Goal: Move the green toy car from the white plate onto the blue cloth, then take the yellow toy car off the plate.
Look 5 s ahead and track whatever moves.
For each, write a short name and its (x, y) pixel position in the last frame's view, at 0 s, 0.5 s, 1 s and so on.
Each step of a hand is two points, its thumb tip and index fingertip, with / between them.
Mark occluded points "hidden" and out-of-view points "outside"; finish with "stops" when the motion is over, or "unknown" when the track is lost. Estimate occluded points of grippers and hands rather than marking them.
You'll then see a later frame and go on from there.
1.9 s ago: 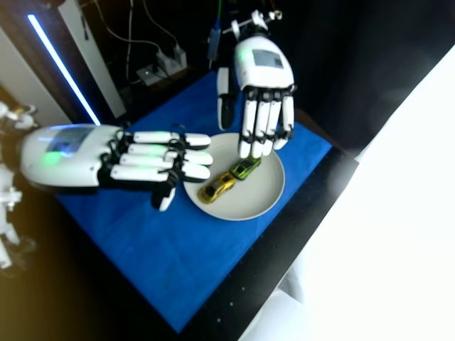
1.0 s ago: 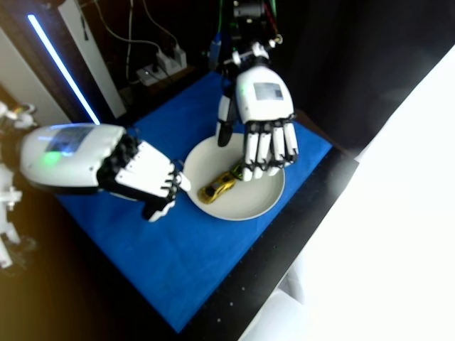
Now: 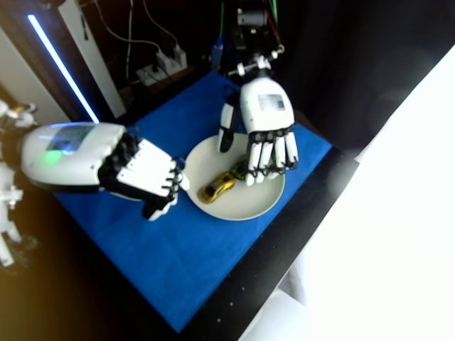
green toy car: (245, 167) (245, 167) (245, 167) (245, 165) (245, 157) (241, 144) (222, 113) (207, 100) (204, 101) (196, 111) (192, 117)
left robot hand: (151, 218)/(175, 201) (154, 214)/(174, 199) (154, 212)/(175, 197) (154, 211)/(176, 195) (153, 209)/(176, 194) (153, 208)/(175, 194) (154, 211)/(170, 202) (150, 215)/(167, 204) (152, 216)/(169, 205) (157, 215)/(172, 206) (159, 216)/(175, 208)
right robot hand: (223, 151)/(249, 184) (224, 154)/(251, 185) (227, 155)/(252, 185) (232, 155)/(250, 182) (234, 151)/(250, 173) (231, 141)/(245, 159) (212, 116)/(224, 128) (197, 102)/(206, 113) (194, 99)/(207, 112) (193, 92)/(220, 112) (198, 94)/(234, 116)

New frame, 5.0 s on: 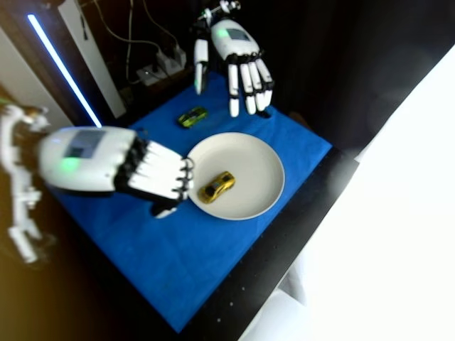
yellow toy car: (216, 187) hidden hidden (216, 187) hidden hidden hidden hidden hidden (219, 197) (215, 193)
left robot hand: (159, 216)/(175, 208) (188, 213)/(205, 205) (210, 210)/(226, 203) (218, 210)/(234, 204) (227, 214)/(239, 207) (230, 216)/(241, 211) (229, 215)/(240, 209) (228, 215)/(238, 209) (229, 216)/(239, 209) (227, 216)/(231, 205) (218, 211)/(223, 201)
right robot hand: (198, 94)/(234, 116) (204, 96)/(237, 115) (208, 98)/(238, 115) (209, 98)/(237, 116) (211, 98)/(238, 115) (213, 98)/(238, 114) (214, 98)/(238, 114) (215, 98)/(238, 114) (219, 97)/(230, 102) (221, 97)/(228, 98) (221, 98)/(227, 99)

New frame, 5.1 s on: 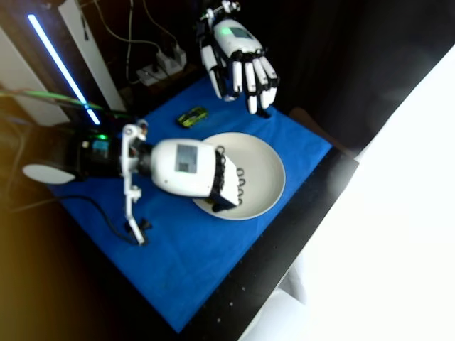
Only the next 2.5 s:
left robot hand: (215, 210)/(221, 200) (195, 206)/(208, 196) (150, 191)/(172, 182) (103, 171)/(134, 162) (94, 173)/(120, 162) (114, 180)/(128, 169)

